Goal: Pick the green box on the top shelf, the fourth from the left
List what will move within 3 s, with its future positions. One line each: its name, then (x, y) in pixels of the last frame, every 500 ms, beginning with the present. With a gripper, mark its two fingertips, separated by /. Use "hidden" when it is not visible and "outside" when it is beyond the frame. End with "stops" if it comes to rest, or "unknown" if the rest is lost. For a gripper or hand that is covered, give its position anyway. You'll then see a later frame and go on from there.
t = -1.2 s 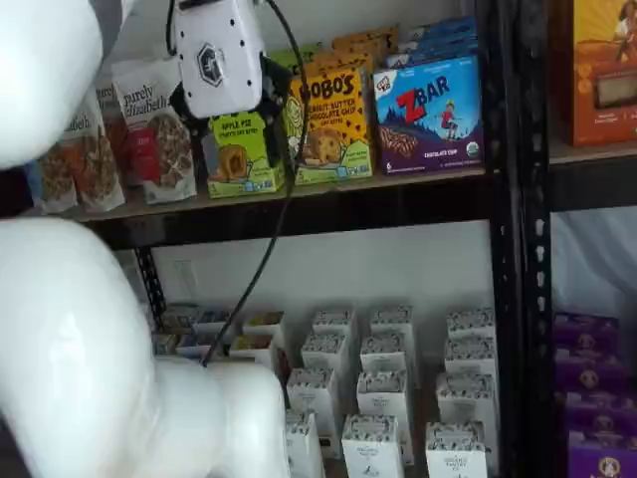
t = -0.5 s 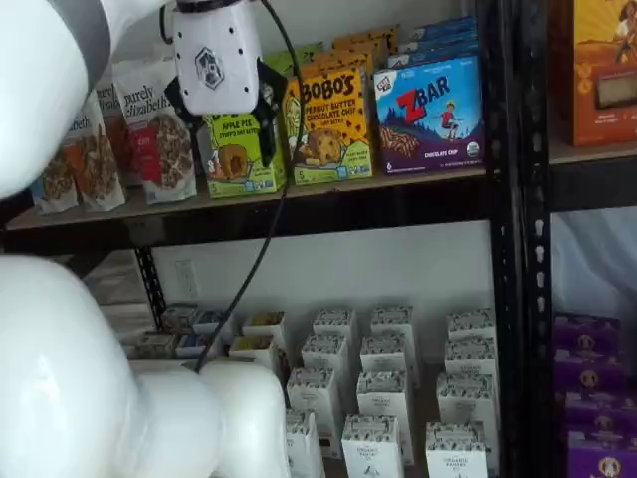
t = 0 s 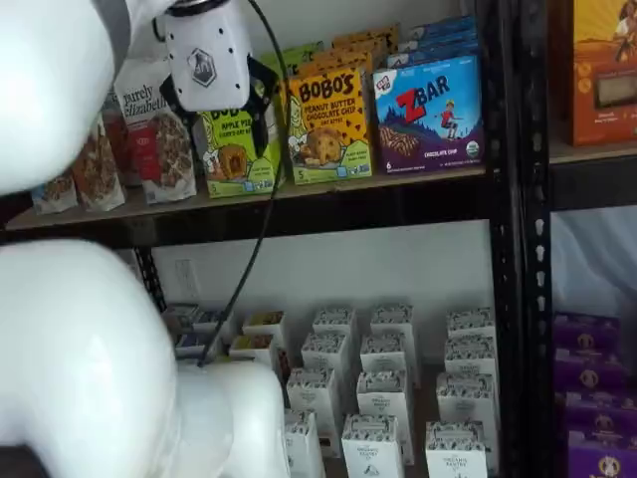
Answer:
white gripper with black fingers: (197, 162)/(260, 157) (192, 151)/(251, 146) (193, 141)/(250, 136) (193, 132)/(249, 127) (193, 125)/(247, 119) (196, 120)/(249, 114) (198, 117)/(251, 112)

